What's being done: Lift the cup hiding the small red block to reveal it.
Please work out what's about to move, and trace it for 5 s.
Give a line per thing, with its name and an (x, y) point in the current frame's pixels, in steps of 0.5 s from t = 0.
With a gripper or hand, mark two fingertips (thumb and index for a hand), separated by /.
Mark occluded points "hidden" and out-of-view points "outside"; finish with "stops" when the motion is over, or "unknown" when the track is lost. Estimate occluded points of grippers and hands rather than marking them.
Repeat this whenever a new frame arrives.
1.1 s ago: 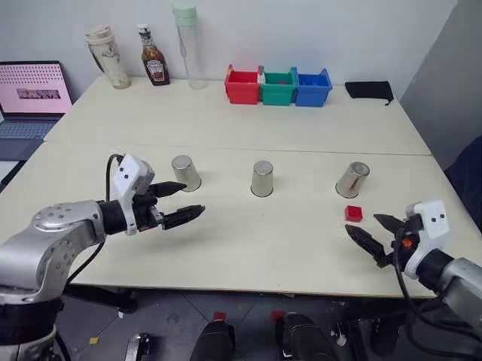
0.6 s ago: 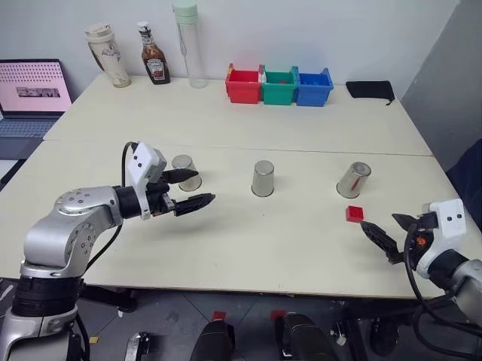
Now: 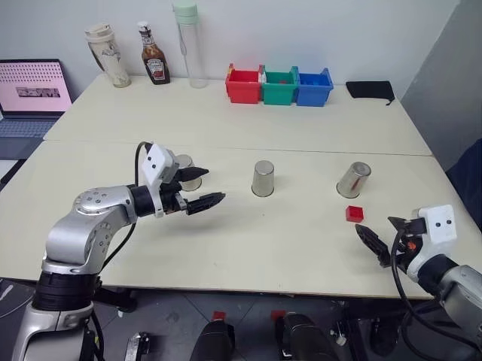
steel cup: (352, 180) (353, 181) (354, 183) (355, 187) (355, 182) (322, 179) (269, 175) (262, 178) (267, 177) (265, 176) (266, 171)
steel cup: (263, 178) (263, 178) (263, 178) (263, 178) (263, 178) (293, 180) (339, 182) (342, 181) (347, 182) stops
left gripper: (209, 171)/(225, 195) (210, 173)/(227, 197) (211, 176)/(228, 200) (212, 177)/(228, 202) (213, 177)/(228, 202) (213, 178)/(228, 203) (212, 179)/(228, 204) (210, 179)/(228, 202) (223, 180)/(248, 196) (253, 175)/(276, 186) (257, 168)/(280, 175)
right gripper: (355, 224)/(388, 217) (353, 220)/(386, 213) (351, 219)/(383, 212) (352, 219)/(384, 212) (352, 218)/(384, 212) (351, 217)/(383, 211) (349, 213)/(382, 208) (342, 201)/(373, 196) (313, 174)/(341, 164) (297, 194)/(321, 176) (310, 210)/(334, 194)
hand on the left: outside outside (369, 187)/(344, 185) (371, 189)/(345, 188) (368, 187)/(341, 185) (332, 190)/(308, 186) (287, 183)/(260, 175) (292, 174)/(261, 156) outside outside outside
hand on the right: outside outside outside outside outside (287, 161)/(273, 166) (343, 179)/(333, 190) (364, 189)/(349, 193) outside outside outside

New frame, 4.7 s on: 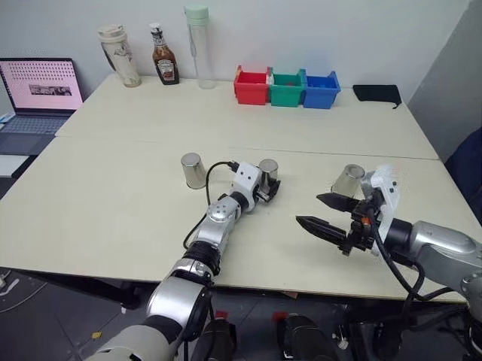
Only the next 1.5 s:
steel cup: (267, 176) (266, 168) (247, 177) (229, 187)
left gripper: (258, 173)/(280, 180) (256, 165)/(280, 171) (238, 174)/(263, 179) (220, 182)/(246, 188)
right gripper: (295, 217)/(316, 196) (319, 205)/(346, 193) (313, 208)/(339, 195) (306, 211)/(331, 198)

